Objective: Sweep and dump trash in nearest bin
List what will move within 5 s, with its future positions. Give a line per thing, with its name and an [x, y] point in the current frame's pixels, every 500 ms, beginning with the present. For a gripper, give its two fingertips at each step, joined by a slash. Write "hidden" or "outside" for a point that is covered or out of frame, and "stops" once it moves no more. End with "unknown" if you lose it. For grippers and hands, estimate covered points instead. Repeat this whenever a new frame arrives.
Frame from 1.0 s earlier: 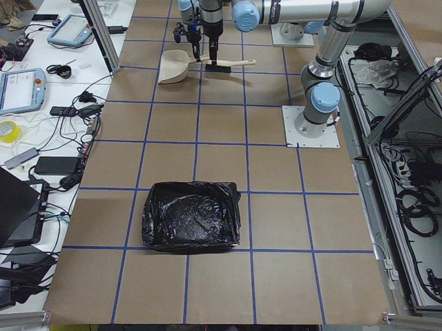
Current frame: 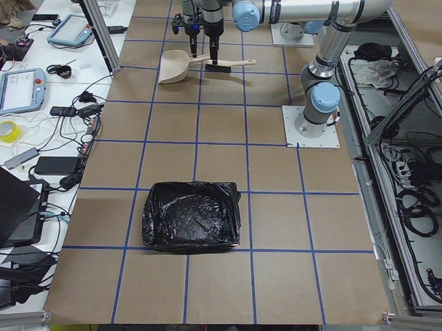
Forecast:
robot's right gripper: [195, 59]/[196, 50] [195, 33]/[195, 23] [201, 7]/outside outside outside outside outside outside stops

